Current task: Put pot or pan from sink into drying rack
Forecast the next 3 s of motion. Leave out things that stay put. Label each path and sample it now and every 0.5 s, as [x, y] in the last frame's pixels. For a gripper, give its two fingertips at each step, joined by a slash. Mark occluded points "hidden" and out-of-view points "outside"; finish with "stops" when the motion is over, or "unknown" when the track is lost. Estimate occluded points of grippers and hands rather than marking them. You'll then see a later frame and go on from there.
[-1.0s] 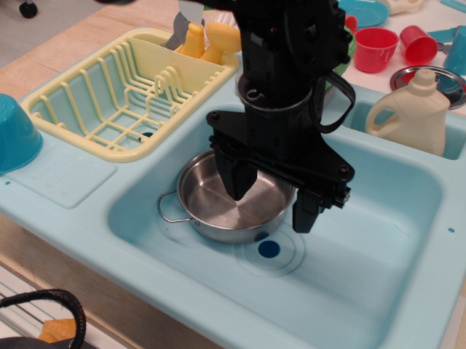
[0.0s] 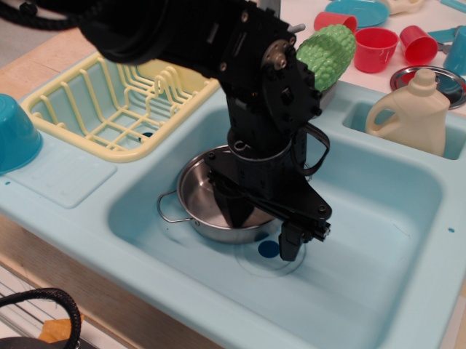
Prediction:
silver metal pot: [236, 195] [228, 194] [214, 193] [200, 135] [148, 81] [124, 77] [110, 74]
black robot gripper: [235, 227]/[288, 260] [247, 231]/[275, 253] [256, 230]/[268, 241] [244, 179]/[254, 187] [189, 118]/[197, 125] [161, 106]/[168, 112] [143, 98]/[151, 105]

